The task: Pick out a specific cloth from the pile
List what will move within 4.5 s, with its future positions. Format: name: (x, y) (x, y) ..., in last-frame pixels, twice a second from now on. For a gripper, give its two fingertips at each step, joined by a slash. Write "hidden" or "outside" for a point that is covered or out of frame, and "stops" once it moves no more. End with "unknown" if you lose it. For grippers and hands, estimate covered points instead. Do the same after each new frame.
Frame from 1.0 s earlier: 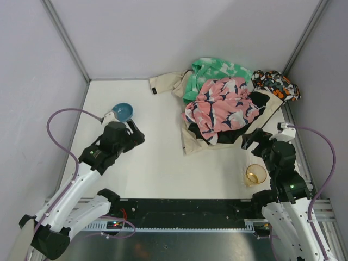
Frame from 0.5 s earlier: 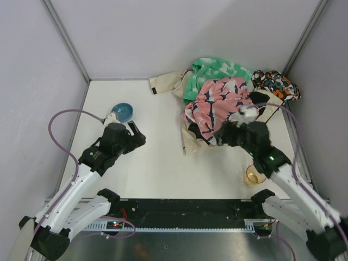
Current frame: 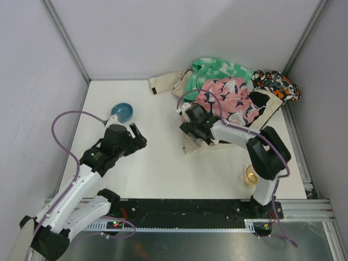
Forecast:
red cloth: hidden hidden (213, 102) (215, 104) (216, 104) (215, 105) (187, 119) (160, 136) (164, 154) (162, 163)
pink patterned cloth: (224, 106) (228, 98) (254, 75) (271, 78) (273, 80) (274, 81) (274, 82) (272, 83) (270, 83) (269, 83)
green patterned cloth: (214, 77) (216, 74) (215, 63) (220, 59) (222, 59) (223, 59) (221, 62) (222, 65) (223, 67) (223, 67)
beige and black garment: (217, 110) (219, 102) (220, 93) (226, 86) (228, 86) (228, 87) (226, 90) (222, 95) stops
left gripper: (132, 124)/(126, 129) (132, 124)/(126, 129) (145, 120)/(137, 124) (183, 87)/(176, 90) (200, 87)/(194, 90) (200, 97)/(198, 99) (182, 101)/(180, 103) (157, 125)/(155, 127) (152, 134)/(148, 137) (148, 133)/(140, 137)
right gripper: (186, 134)/(195, 140) (191, 111)/(194, 114) (229, 72)/(232, 73) (254, 65)/(257, 65) (263, 67)/(266, 67) (265, 71)/(268, 71) (256, 75)/(264, 76) (222, 95)/(233, 96) (207, 121)/(219, 122) (208, 131)/(220, 132)

